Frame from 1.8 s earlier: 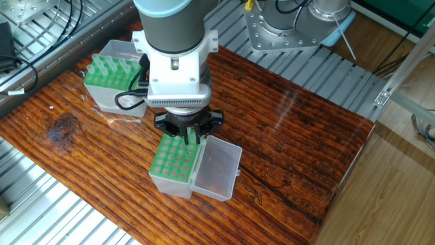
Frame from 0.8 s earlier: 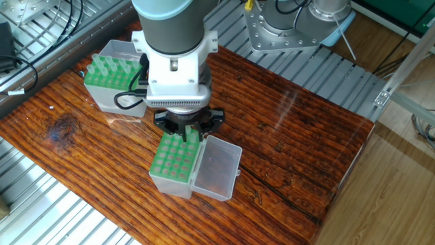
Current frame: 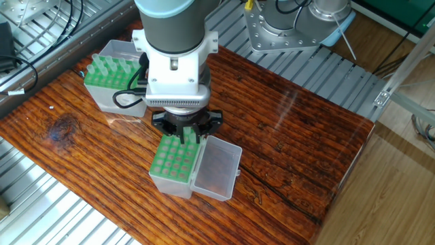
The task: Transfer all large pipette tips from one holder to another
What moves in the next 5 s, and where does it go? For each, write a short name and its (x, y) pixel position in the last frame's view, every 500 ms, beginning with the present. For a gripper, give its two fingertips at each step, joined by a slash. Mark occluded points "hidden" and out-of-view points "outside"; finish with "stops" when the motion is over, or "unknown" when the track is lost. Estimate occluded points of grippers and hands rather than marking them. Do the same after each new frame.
clear pipette tip: (195, 149) (195, 149) (195, 149) (195, 149) (195, 149) (195, 148) (196, 147) (194, 140) (192, 132) (192, 124) (197, 116)
gripper: (200, 139)/(185, 139) (203, 141)/(188, 141) (203, 140)/(190, 141) (202, 139)/(190, 139) (199, 139)/(190, 139) (199, 138)/(192, 138) (199, 136)/(192, 136) (197, 131)/(189, 131) (193, 123)/(186, 123) (195, 113)/(187, 114) (198, 101)/(190, 101)

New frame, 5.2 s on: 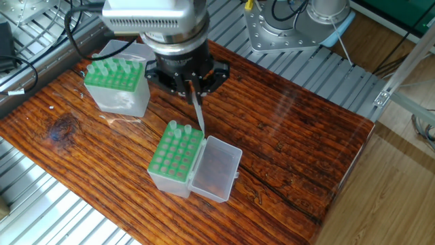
clear pipette tip: (198, 112) (194, 108) (185, 109) (176, 106) (162, 90) (148, 75) (139, 64) (136, 56) (126, 47) (114, 45) (107, 45)
gripper: (201, 97)/(194, 97) (197, 91)/(194, 91) (183, 94)/(179, 94) (183, 93)/(180, 93) (155, 67)/(150, 67) (139, 50)/(134, 50) (139, 43)/(135, 42) (134, 35)/(129, 34) (125, 29)/(120, 29) (115, 28)/(110, 28) (105, 32)/(100, 31)

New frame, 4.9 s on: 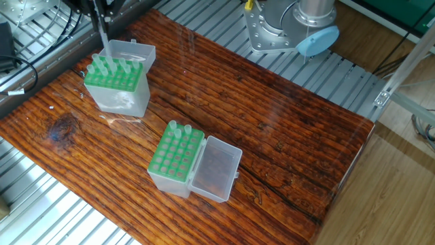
clear pipette tip: (107, 45) (108, 46) (110, 46) (111, 46) (110, 47) (110, 49) (114, 58) (120, 80) stops
gripper: (107, 31)/(102, 30) (107, 33)/(102, 33) (111, 33)/(106, 33) (110, 32)/(106, 32) (110, 34)/(105, 34) (113, 36)/(103, 36) (117, 35)/(101, 36) (115, 38)/(97, 38) (113, 56)/(96, 55) (130, 66)/(114, 63) (150, 75)/(137, 72)

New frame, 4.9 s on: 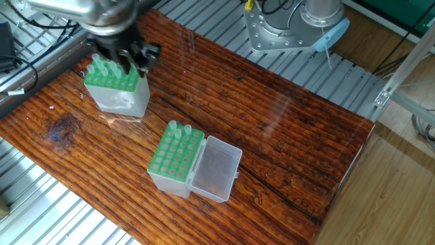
gripper: (146, 73)/(131, 71) (160, 78)/(149, 74) (167, 84)/(155, 82) (186, 107)/(175, 104) (191, 134)/(181, 130) (183, 140)/(174, 136) (185, 143)/(175, 139) (188, 138)/(174, 133) stops

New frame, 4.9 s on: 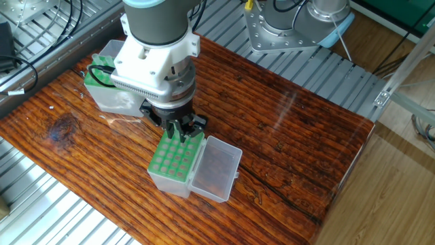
clear pipette tip: (181, 145) (181, 145) (181, 145) (180, 145) (180, 144) (180, 136) (179, 125) (180, 113) (180, 101) (173, 83) (169, 76)
gripper: (186, 139)/(173, 135) (187, 138)/(175, 134) (185, 138)/(175, 134) (183, 137)/(177, 135) (182, 134)/(178, 133) (181, 127)/(177, 126) (179, 112)/(176, 111) (179, 97)/(176, 96) (180, 86)/(177, 86) (175, 66)/(175, 66) (167, 60)/(166, 60)

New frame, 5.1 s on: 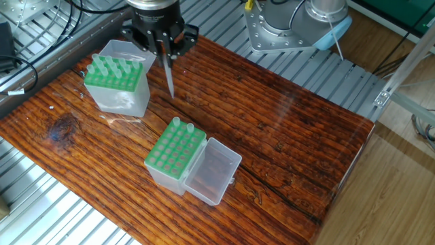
clear pipette tip: (169, 76) (172, 84) (156, 75) (132, 62) (122, 56) (122, 54) (124, 53) (125, 53) stops
gripper: (169, 62)/(167, 62) (171, 67)/(171, 67) (151, 56)/(150, 56) (126, 44)/(125, 44) (119, 39)/(118, 39) (118, 39)/(118, 39) (122, 38)/(121, 38) (123, 38)/(122, 38) (123, 40)/(122, 40) (123, 41)/(122, 41) (126, 42)/(119, 41)

